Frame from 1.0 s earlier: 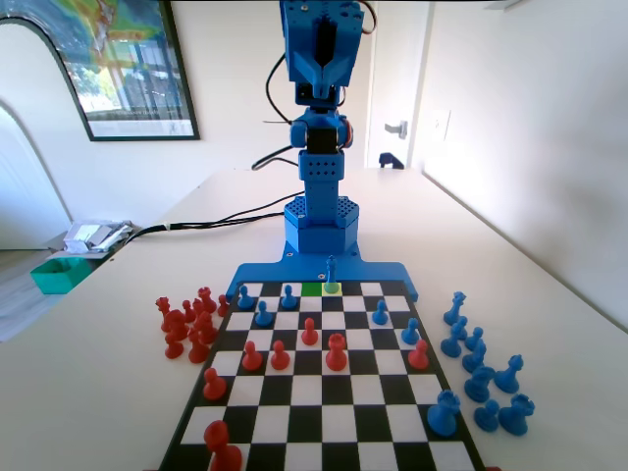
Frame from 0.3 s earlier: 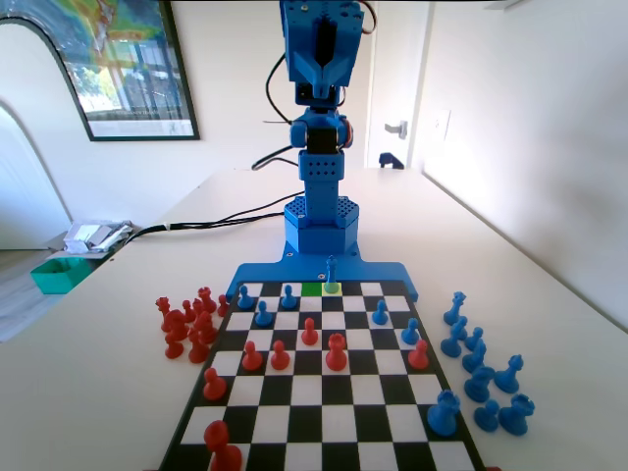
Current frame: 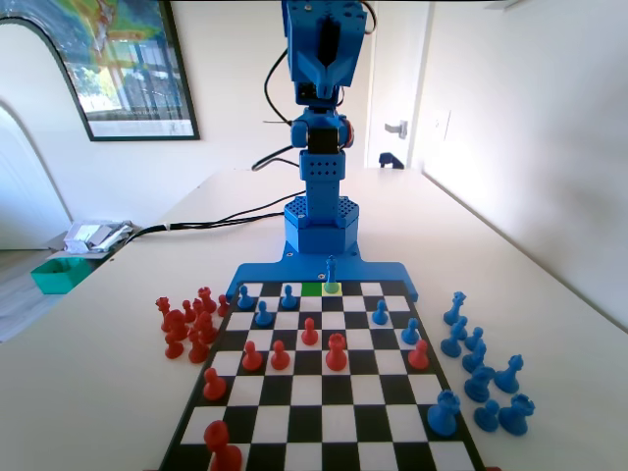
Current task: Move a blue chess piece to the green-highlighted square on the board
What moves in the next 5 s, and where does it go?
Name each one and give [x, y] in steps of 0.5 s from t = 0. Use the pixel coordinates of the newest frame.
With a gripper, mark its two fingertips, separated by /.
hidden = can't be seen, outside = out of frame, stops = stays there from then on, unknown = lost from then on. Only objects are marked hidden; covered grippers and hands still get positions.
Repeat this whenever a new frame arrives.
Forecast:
gripper: [316, 120]/[316, 120] [330, 126]/[330, 126] [336, 172]/[336, 172] [336, 195]/[340, 193] [339, 251]/[344, 246] [336, 276]/[341, 271] [341, 282]/[345, 277] [337, 286]/[341, 280] [333, 291]/[337, 285] [333, 293]/[334, 290] [329, 283]/[331, 281]

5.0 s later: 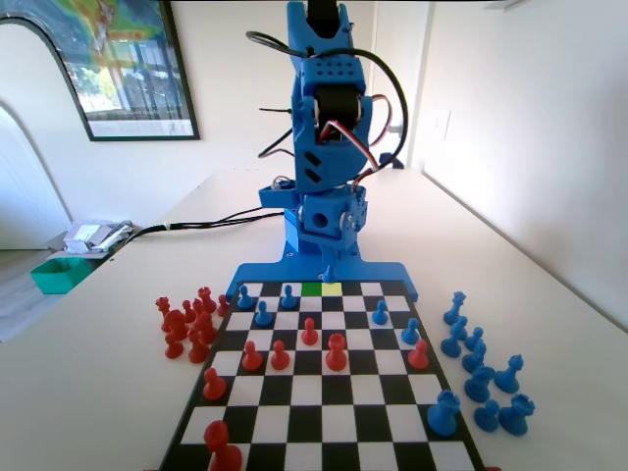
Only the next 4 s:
blue chess king: [329, 265] [317, 266] [309, 273] stops
gripper: [329, 283]/[331, 281] [313, 284]/[316, 282] [307, 290]/[310, 288] [309, 295]/[316, 289] [308, 274]/[314, 268] [311, 254]/[311, 254] [315, 161]/[315, 161] [325, 137]/[325, 137] [319, 123]/[322, 123]

